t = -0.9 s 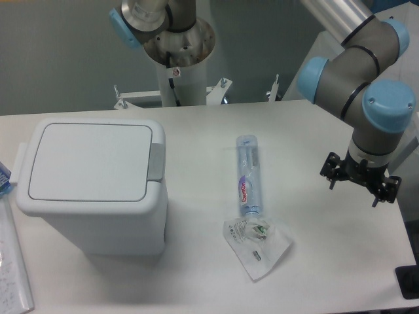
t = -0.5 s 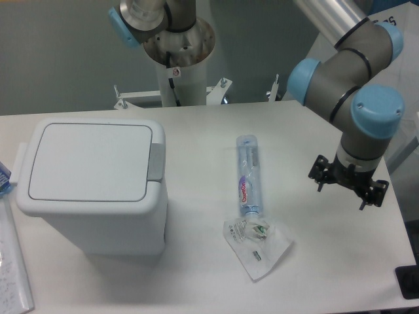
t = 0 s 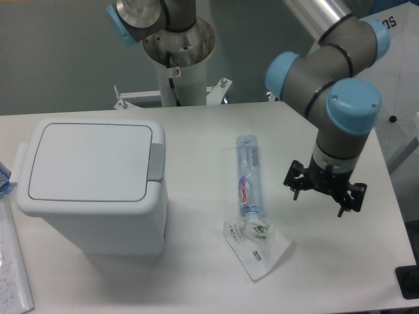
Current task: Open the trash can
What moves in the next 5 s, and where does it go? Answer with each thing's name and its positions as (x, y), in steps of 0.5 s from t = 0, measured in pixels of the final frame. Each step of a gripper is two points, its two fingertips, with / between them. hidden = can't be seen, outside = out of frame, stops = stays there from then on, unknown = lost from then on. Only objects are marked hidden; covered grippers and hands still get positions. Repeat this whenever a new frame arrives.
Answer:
white trash can lid: (90, 162) (90, 162) (90, 162) (90, 162) (90, 162) (90, 162) (90, 162) (78, 151) (37, 138) (25, 135) (25, 135)
gripper: (343, 213)/(301, 198) (312, 207)/(267, 202) (265, 201)/(218, 200) (231, 190)/(185, 182) (221, 181)/(177, 172) (215, 178)/(171, 169) (211, 176)/(169, 168) (211, 176)/(168, 168) (210, 176)/(168, 168) (258, 178)/(212, 171) (344, 186)/(299, 181)

